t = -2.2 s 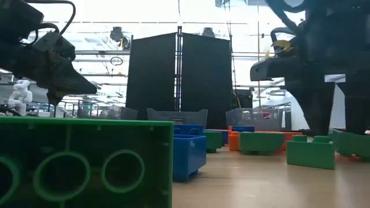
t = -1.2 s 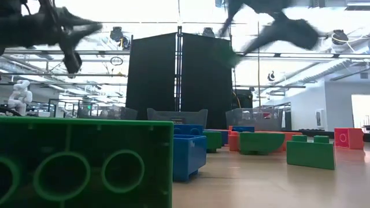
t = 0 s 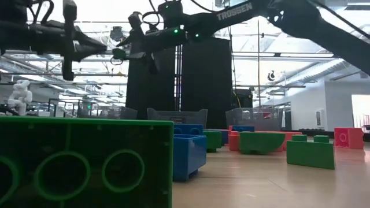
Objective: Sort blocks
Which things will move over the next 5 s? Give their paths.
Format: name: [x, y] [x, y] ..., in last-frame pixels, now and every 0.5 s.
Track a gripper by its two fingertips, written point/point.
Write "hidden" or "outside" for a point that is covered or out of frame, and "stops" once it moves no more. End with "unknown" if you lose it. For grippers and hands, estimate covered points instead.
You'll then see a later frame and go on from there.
green sloped block: [119, 54] [123, 63] [115, 69] [116, 64] [113, 62] [114, 65] hidden hidden hidden hidden hidden
robot's left gripper: [108, 48]/[108, 46] [108, 61]/[109, 59] [111, 61]/[111, 61] [112, 50]/[112, 50] [112, 64]/[112, 64] [108, 65]/[108, 65] [107, 66]/[107, 66] [116, 60]/[116, 60] [120, 50]/[120, 50] [120, 55]/[120, 55] [110, 38]/[110, 38]
robot's right gripper: [120, 50]/[125, 60] [123, 57]/[128, 67] [117, 63]/[122, 73] [118, 58]/[122, 69] [115, 57]/[119, 68] [116, 60]/[121, 70] [121, 74]/[126, 84] [121, 45]/[122, 58] [217, 38]/[216, 53] [288, 41]/[292, 54] [279, 72]/[295, 95]

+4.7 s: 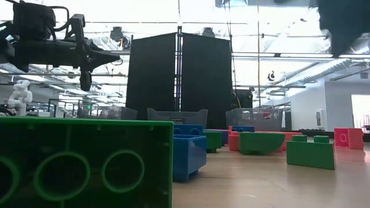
green two-stud block: [310, 153] [310, 153] [310, 153] [310, 153] [310, 153] [310, 153] [310, 153] [310, 153] [316, 152] [209, 60] [165, 59]
robot's left gripper: [120, 56]/[120, 56] [100, 20]/[100, 20] [108, 30]/[108, 30] [108, 33]/[108, 33] [108, 39]/[108, 39] [108, 48]/[108, 48] [108, 49]/[108, 49] [108, 51]/[108, 51] [108, 53]/[108, 53] [110, 54]/[110, 54] [102, 94]/[102, 94]
robot's right gripper: [304, 65]/[316, 82] [273, 71]/[286, 93] [215, 61]/[225, 82] [254, 88]/[269, 114] [288, 114]/[298, 128] [287, 145]/[298, 151] [278, 140]/[292, 151] [283, 160]/[297, 166] [304, 179]/[308, 179] [195, 71]/[202, 76] [153, 43]/[159, 46]

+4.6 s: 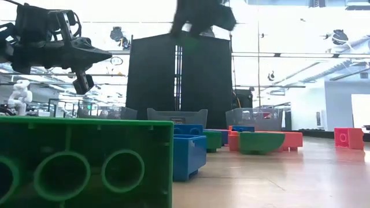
green two-stud block: [188, 41] [159, 64] [130, 87] hidden hidden hidden hidden hidden hidden hidden hidden
green curved block: [261, 143] [261, 143] [261, 143] [261, 143] [261, 143] [261, 143] [261, 143] [261, 143] [268, 139] [205, 62] [140, 48]
robot's left gripper: [111, 55]/[111, 55] [100, 96]/[100, 96] [94, 92]/[94, 92] [94, 92]/[94, 92] [93, 93]/[93, 93] [93, 93]/[93, 93] [94, 94]/[94, 94] [94, 94]/[94, 94] stops
robot's right gripper: [171, 50]/[179, 55] [149, 45]/[154, 49] [114, 87]/[118, 92] [110, 86]/[121, 97] [140, 38]/[147, 55] [230, 34]/[230, 49] [237, 111]/[239, 115] [251, 151]/[251, 147] [258, 161]/[260, 159] [188, 72]/[191, 74] [133, 43]/[136, 45]

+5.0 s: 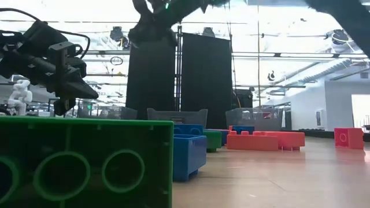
green curved block: [140, 48] [134, 56] [127, 63] [120, 71] [118, 69] [119, 70] [120, 70] [128, 69] [122, 64] [111, 67] [106, 75]
robot's left gripper: [96, 96]/[96, 96] [96, 97]/[96, 97] [96, 97]/[96, 97] [113, 71]/[113, 71] [113, 68]/[113, 68] [112, 69]/[112, 69] [109, 69]/[109, 69] [113, 65]/[113, 65] [114, 64]/[114, 64] [114, 63]/[114, 63] [111, 64]/[111, 64]
robot's right gripper: [133, 43]/[136, 45] [125, 67]/[128, 70] [116, 69]/[124, 78] [114, 63]/[121, 75] [114, 63]/[121, 75] [111, 62]/[119, 73] [108, 62]/[117, 74] [128, 62]/[134, 73] [115, 61]/[121, 74] [109, 52]/[114, 66] [107, 62]/[113, 75]

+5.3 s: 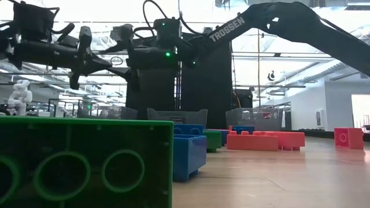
green curved block: hidden hidden hidden hidden hidden hidden hidden [68, 107] [112, 53] [117, 60] [117, 59]
robot's left gripper: [113, 64]/[113, 64] [102, 96]/[102, 96] [95, 67]/[95, 67] [82, 23]/[82, 23] [69, 14]/[69, 14] [69, 14]/[69, 14] [66, 18]/[66, 18] [66, 18]/[66, 18] [80, 19]/[80, 19] [108, 40]/[108, 40] [113, 53]/[113, 53]
robot's right gripper: [105, 54]/[108, 69] [92, 63]/[94, 86] [76, 67]/[83, 83] [85, 81]/[95, 88] [81, 101]/[93, 105] [76, 116]/[88, 120] [75, 134]/[88, 137] [78, 105]/[80, 107] [115, 56]/[117, 59] [119, 61]/[123, 65] [117, 58]/[121, 62]

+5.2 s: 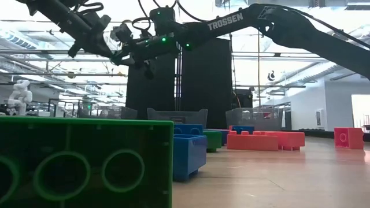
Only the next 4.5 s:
robot's left gripper: [112, 55]/[112, 55] [108, 57]/[108, 57] [93, 58]/[93, 58] [50, 58]/[50, 58] [59, 66]/[59, 66] [12, 84]/[12, 84] outside outside [50, 122]/[50, 122] [22, 103]/[22, 103]
robot's right gripper: [117, 58]/[121, 62] [116, 62]/[120, 67] [115, 64]/[117, 69] [164, 67]/[165, 69] [200, 33]/[200, 33] [210, 18]/[210, 18] [210, 18]/[210, 18] [212, 18]/[212, 18] [212, 16]/[212, 16] [211, 15]/[211, 15]

